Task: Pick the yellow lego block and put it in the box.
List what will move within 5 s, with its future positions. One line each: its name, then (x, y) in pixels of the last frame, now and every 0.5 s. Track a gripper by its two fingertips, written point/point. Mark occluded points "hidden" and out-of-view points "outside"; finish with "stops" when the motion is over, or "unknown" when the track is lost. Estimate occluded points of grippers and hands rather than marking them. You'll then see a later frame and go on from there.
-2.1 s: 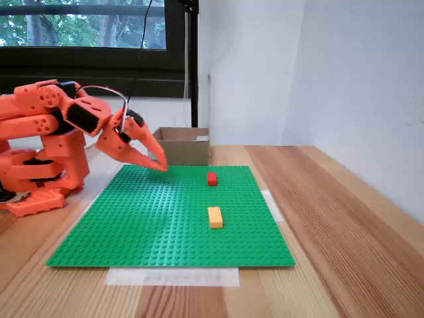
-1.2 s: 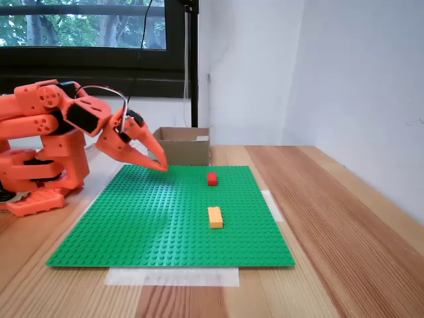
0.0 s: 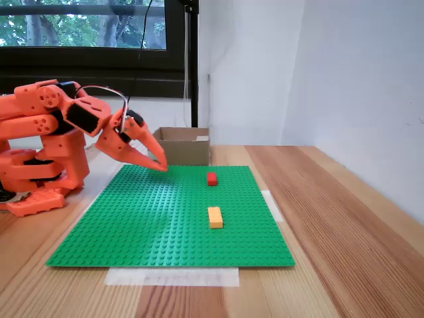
gripper: (165, 177)/(165, 177) (165, 177)/(165, 177) (165, 177)/(165, 177) (165, 177)/(165, 177) (165, 177)/(165, 177) (162, 178)/(162, 178) (161, 169)/(161, 169) (164, 160)/(164, 160) (165, 162)/(165, 162) (170, 165)/(170, 165) (185, 163)/(185, 163)

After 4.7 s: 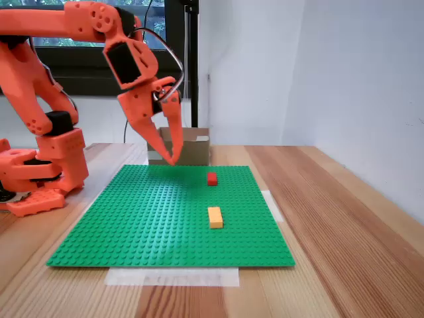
gripper: (175, 165)/(175, 165) (190, 165)/(190, 165) (199, 178)/(200, 178) (203, 196)/(210, 195) (199, 202)/(213, 199) (198, 212)/(214, 209) (199, 211)/(215, 208) (198, 207)/(217, 204) (196, 210)/(216, 206) (201, 221)/(223, 218) (204, 227)/(227, 224)

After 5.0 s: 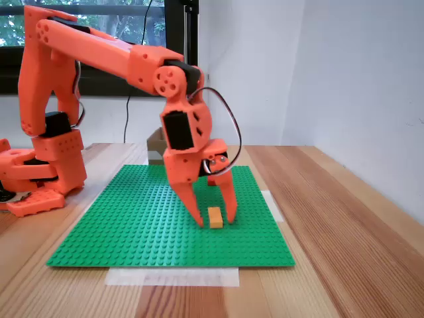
yellow lego block: (215, 217) (215, 217) (215, 218) (215, 218) (215, 219) (215, 219) (214, 219) (213, 218) (213, 215) (219, 209) (221, 205)
gripper: (204, 227)/(227, 224) (205, 228)/(227, 225) (204, 231)/(226, 229) (204, 232)/(220, 230) (207, 233)/(223, 230) (208, 234)/(225, 232) (209, 232)/(225, 230) (211, 229)/(220, 228) (212, 223)/(228, 221) (193, 211)/(219, 210) (206, 200)/(233, 199)

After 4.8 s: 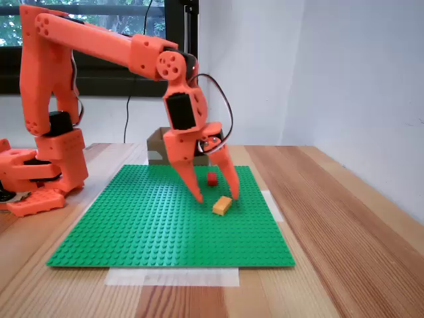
yellow lego block: (222, 205) (220, 206) (217, 206) (218, 199) (225, 155) (201, 107) (184, 129) hidden hidden hidden hidden
gripper: (203, 205)/(232, 204) (208, 206)/(234, 207) (212, 211)/(230, 212) (217, 212)/(225, 212) (229, 161)/(237, 158) (198, 107)/(203, 103) (184, 139)/(188, 137) (178, 144)/(182, 143) (178, 145)/(184, 142) (189, 134)/(192, 132) (210, 109)/(210, 109)

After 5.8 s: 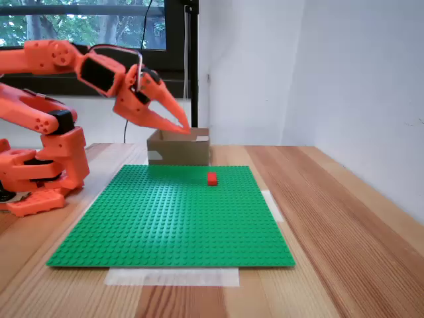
gripper: (191, 130)/(191, 130) (174, 165)/(174, 165) (164, 179)/(164, 179) stops

